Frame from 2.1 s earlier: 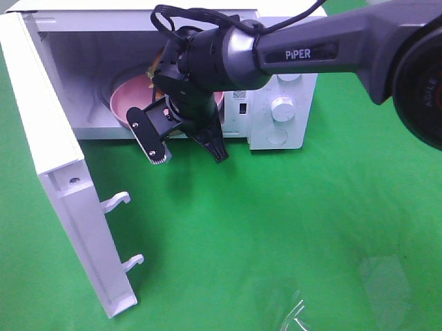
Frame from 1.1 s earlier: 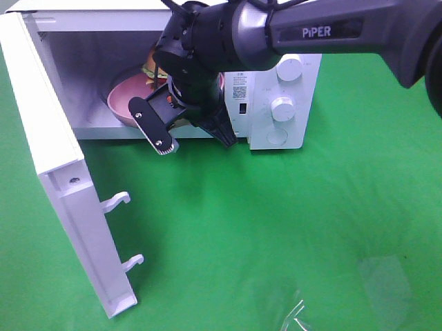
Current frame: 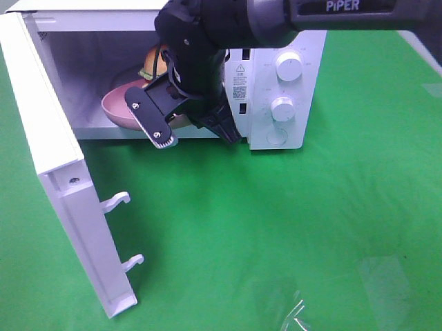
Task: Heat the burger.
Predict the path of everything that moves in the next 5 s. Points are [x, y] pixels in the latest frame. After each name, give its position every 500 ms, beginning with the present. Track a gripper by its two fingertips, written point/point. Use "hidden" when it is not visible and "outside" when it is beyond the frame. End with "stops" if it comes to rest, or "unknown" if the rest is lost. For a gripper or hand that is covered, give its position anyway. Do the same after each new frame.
pink plate: [163, 103] [157, 99] [161, 109] [178, 125] [213, 154] [277, 174] [360, 174] [413, 154] [425, 152] [427, 188] [425, 202]
burger with lettuce: [170, 70] [165, 62] [168, 70] [185, 85] [218, 113] [285, 133] [375, 137] [435, 133] [441, 128] hidden [441, 195]
right gripper: [191, 105]/[192, 116] [190, 100]/[191, 111] [196, 109]/[197, 119] [219, 125]/[220, 135] [265, 157]/[266, 169] [340, 183]/[339, 197] [415, 195]/[414, 209] [440, 193]/[438, 205] [434, 189]/[428, 199] [424, 218]/[419, 229] [386, 217]/[403, 211]

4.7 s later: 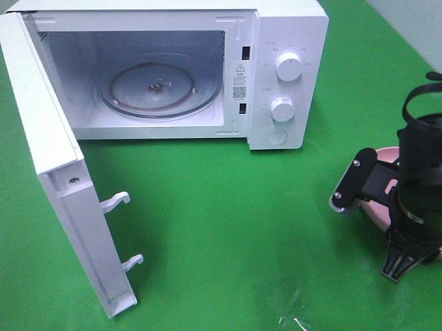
white microwave door: [64, 160] [64, 160] [64, 160] [64, 160] [64, 160] [64, 160] [64, 160] [64, 160] [64, 160] [73, 157] [116, 129]
right gripper: [418, 231]/[413, 242] [359, 205]/[395, 183] [378, 168]/[424, 156] outside outside outside outside outside outside outside outside
left gripper: outside outside outside outside outside outside outside outside outside [33, 119]/[35, 109] [71, 114]/[73, 105]

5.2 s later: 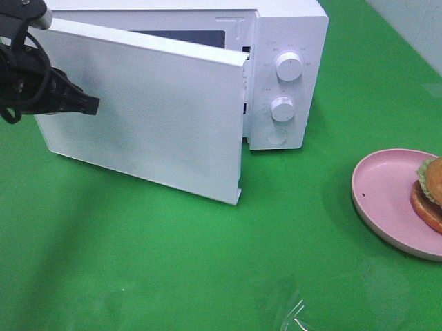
white microwave door: [139, 110] [137, 92] [135, 82] stops
left gripper: [96, 111]/[99, 102] [160, 111]/[163, 103] [227, 98]/[230, 90] [287, 77]/[292, 68] [208, 105]/[214, 99] [160, 123]/[166, 117] outside outside outside outside outside

